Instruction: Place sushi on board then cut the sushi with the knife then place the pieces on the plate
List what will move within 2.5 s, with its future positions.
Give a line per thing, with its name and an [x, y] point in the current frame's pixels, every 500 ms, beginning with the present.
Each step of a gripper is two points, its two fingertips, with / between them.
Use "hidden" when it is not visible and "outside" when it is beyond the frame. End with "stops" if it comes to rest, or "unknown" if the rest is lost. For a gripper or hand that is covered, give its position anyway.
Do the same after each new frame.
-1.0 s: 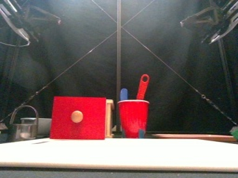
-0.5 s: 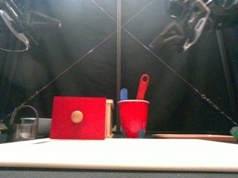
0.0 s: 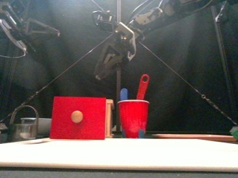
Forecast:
robot's left gripper: [56, 34]/[55, 34] [53, 42]/[53, 42] [53, 43]/[53, 43] [53, 44]/[53, 44] [53, 46]/[53, 46] [53, 47]/[53, 47]
robot's right gripper: [91, 72]/[95, 78] [82, 92]/[87, 94] [81, 96]/[86, 97] [83, 104]/[87, 103] [83, 97]/[87, 97] [126, 53]/[126, 60]

